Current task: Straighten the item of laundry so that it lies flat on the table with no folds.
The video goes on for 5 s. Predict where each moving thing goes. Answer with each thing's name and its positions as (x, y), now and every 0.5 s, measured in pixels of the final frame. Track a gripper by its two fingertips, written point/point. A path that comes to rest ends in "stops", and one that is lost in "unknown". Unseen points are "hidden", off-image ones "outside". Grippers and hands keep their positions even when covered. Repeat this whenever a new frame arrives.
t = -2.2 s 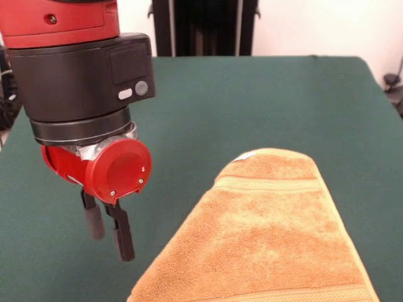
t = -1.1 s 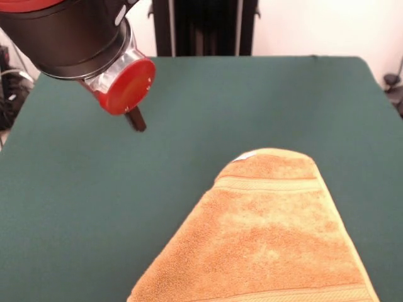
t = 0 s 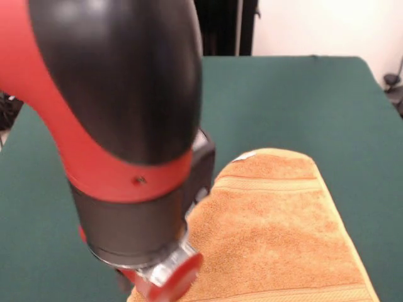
gripper: outside/(130, 294) outside/(165, 300) (228, 296)/(195, 268) (236, 226)/(197, 196) (192, 163)/(153, 133) (169, 132)/(131, 105) (170, 126)/(134, 101) (193, 154)/(158, 129) (191, 197)/(156, 172) (174, 225)/(143, 200) (172, 264)/(143, 239)

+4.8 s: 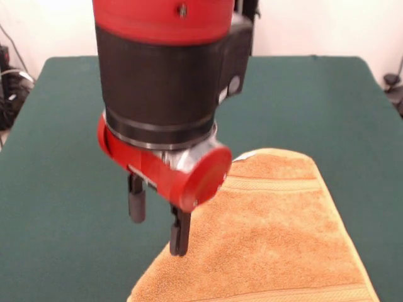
gripper: (171, 247)/(141, 222) (173, 282)/(146, 258) (188, 290)/(163, 267) (189, 284)/(165, 260) (175, 238)/(151, 212) (162, 208)/(138, 183) (167, 207)/(141, 182) (170, 217)/(146, 193) (148, 228)/(127, 205) (141, 236)/(121, 214) (150, 245)/(130, 223)

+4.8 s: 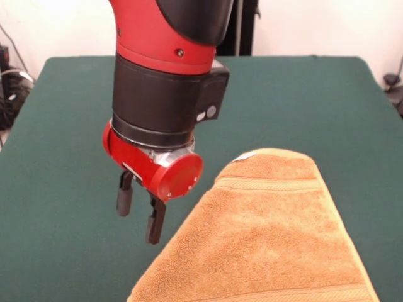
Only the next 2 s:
gripper: (144, 238)/(123, 217) (162, 255)/(141, 234) (174, 275)/(153, 255) (160, 275)/(141, 256) (147, 265)/(127, 246)

